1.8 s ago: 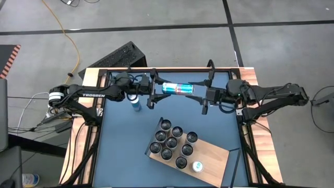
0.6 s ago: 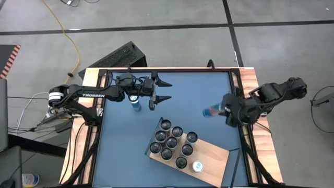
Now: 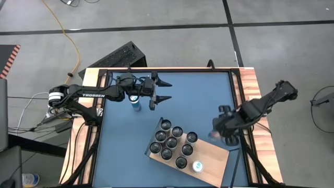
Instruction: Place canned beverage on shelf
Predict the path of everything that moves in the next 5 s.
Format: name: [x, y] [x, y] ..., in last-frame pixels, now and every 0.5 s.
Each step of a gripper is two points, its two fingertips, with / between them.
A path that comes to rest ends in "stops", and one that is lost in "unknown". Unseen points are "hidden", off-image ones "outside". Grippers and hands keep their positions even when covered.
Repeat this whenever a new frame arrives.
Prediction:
robot's right gripper: [220, 134]/[219, 125] [216, 143]/[211, 135] [211, 147]/[206, 140] [216, 146]/[209, 142] [215, 148]/[207, 145] [211, 149]/[203, 147] [211, 152]/[202, 150] [209, 150]/[200, 149] [207, 153]/[199, 151] stops

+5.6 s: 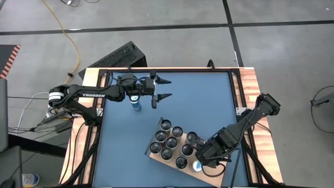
robot's left gripper: [171, 83]/[172, 93] [171, 83]/[172, 93] [170, 82]/[171, 93] [164, 84]/[165, 94] [154, 83]/[156, 93] stops
robot's right gripper: [210, 154]/[199, 150] [205, 149]/[196, 143] [208, 145]/[202, 134] [206, 147]/[201, 136] [201, 138]/[198, 125] [202, 156]/[196, 145] [202, 160]/[195, 150] [202, 159]/[195, 149] [202, 156]/[195, 146] [203, 157]/[195, 147] [204, 160]/[198, 150]

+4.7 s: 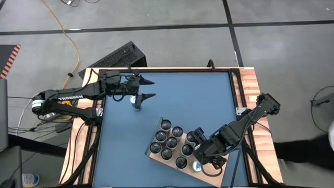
robot's right gripper: [203, 158]/[196, 148] [205, 160]/[198, 150] [204, 161]/[198, 150] [205, 162]/[199, 151] [206, 156]/[201, 145] [203, 153]/[198, 143] [202, 156]/[196, 146] [205, 160]/[199, 149] [207, 163]/[201, 152] [207, 163]/[201, 152] [204, 138]/[200, 127]

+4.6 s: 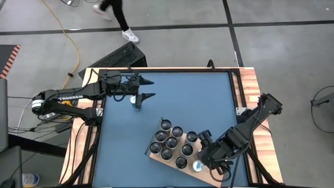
slim blue and silver can: [135, 103] [135, 103] [135, 103] [135, 103] [135, 103] [135, 103] [135, 103] [136, 103] [137, 102] [150, 97] [181, 99]
robot's left gripper: [154, 84]/[155, 93] [151, 80]/[154, 89] [145, 75]/[148, 83] [142, 76]/[145, 83] [132, 71]/[136, 79] [133, 73]/[136, 82] stops
robot's right gripper: [208, 163]/[202, 151] [200, 121]/[198, 109] [182, 90]/[182, 79] [163, 87]/[163, 78] [141, 97]/[140, 88] [133, 102]/[133, 93] [131, 104]/[130, 95] [132, 106]/[132, 97] [132, 103]/[133, 96] [145, 97]/[146, 90] [177, 94]/[178, 87]

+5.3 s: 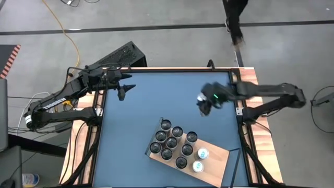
slim blue and silver can: [202, 101] [206, 112] [210, 124] [212, 132] [210, 136] [209, 138] stops
robot's right gripper: [196, 102]/[200, 96] [209, 117]/[213, 112] [209, 127]/[215, 121] [205, 131]/[211, 126] [205, 135]/[211, 129] [203, 138]/[208, 132] [203, 139]/[209, 133] [202, 140]/[209, 132] [203, 141]/[210, 132] [208, 138]/[214, 130] [214, 129]/[214, 129]

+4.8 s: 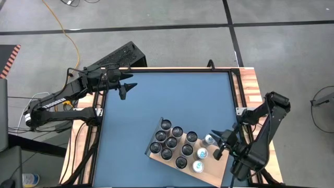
robot's left gripper: [133, 76]/[137, 83] [133, 76]/[137, 83] [133, 76]/[137, 83] [133, 76]/[137, 83] [133, 76]/[137, 83] [133, 76]/[137, 83] [133, 76]/[137, 83] [134, 76]/[138, 82] [139, 85]/[139, 92] [142, 88]/[139, 98] [144, 93]/[142, 103]
robot's right gripper: [210, 134]/[212, 131] [219, 124]/[219, 124] [217, 130]/[217, 130] [211, 134]/[211, 134] [208, 138]/[208, 138] [207, 138]/[207, 138] [206, 133]/[206, 133] [212, 117]/[212, 117] [207, 111]/[207, 111] [210, 111]/[210, 111] [209, 103]/[209, 103]

